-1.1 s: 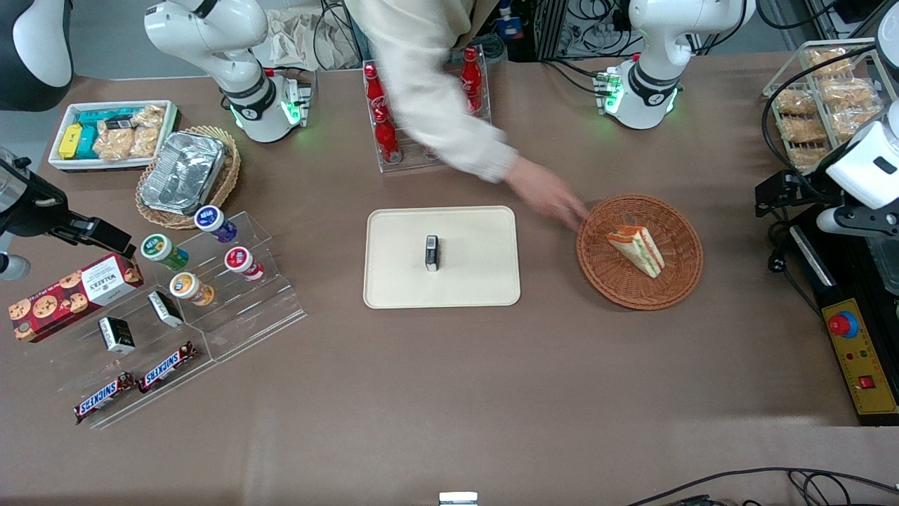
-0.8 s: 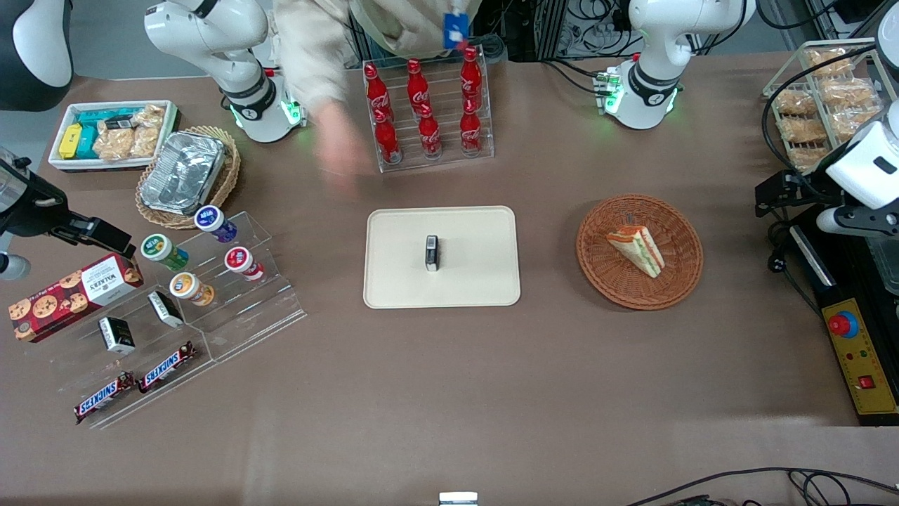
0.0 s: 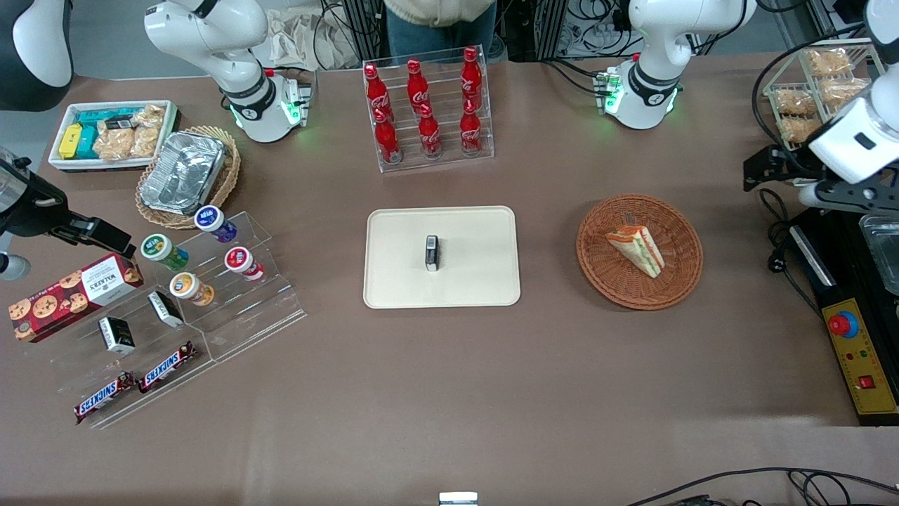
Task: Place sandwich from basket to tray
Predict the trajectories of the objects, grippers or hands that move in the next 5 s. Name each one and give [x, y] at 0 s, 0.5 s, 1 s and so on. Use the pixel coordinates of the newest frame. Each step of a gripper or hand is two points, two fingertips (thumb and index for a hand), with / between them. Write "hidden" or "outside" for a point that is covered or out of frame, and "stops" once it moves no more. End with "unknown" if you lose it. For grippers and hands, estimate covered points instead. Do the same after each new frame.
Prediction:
wrapped triangular sandwich: [638, 249] [638, 249] [638, 249] [638, 249] [638, 249] [638, 249] [638, 249] [638, 249] [638, 249] [645, 246] [660, 240]
human hand: outside outside outside outside [375, 15]/[369, 21] [372, 22]/[365, 31] [387, 32]/[380, 40] outside outside outside outside
gripper: [744, 185]/[800, 192] [706, 178]/[756, 182] [684, 185]/[730, 186] [673, 213]/[711, 200] [654, 228]/[687, 209] [649, 240]/[677, 219] [640, 247]/[665, 225] [632, 253]/[656, 231] [628, 251]/[644, 236] [634, 247]/[641, 241] [659, 235]/[665, 231]

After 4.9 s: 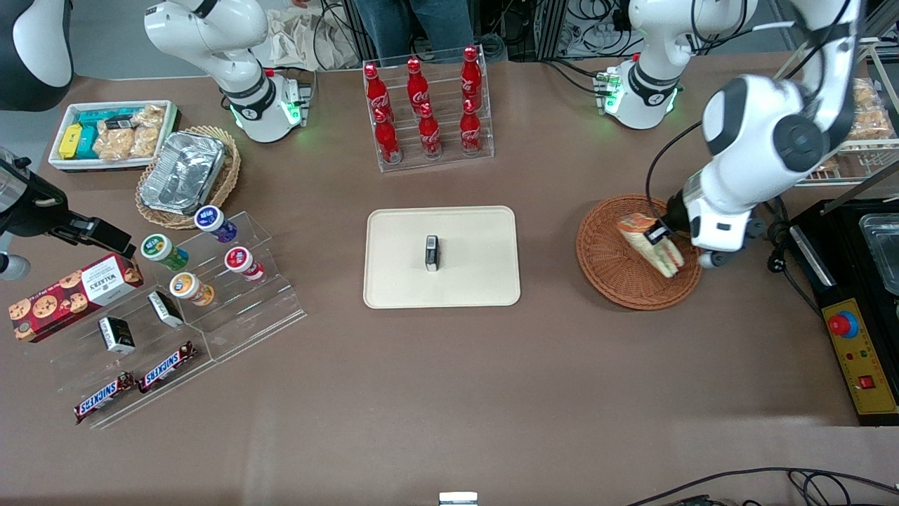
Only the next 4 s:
wrapped triangular sandwich: [652, 243] [676, 229] [629, 230] [555, 245] [511, 260] [500, 267] stops
gripper: [650, 237]/[655, 233] [679, 217]/[685, 213] [633, 207]/[640, 204] [533, 218]/[541, 218] [498, 240]/[505, 240] [487, 244]/[493, 245] [490, 254]/[509, 258] [534, 255]/[580, 259] [672, 242]/[726, 236]

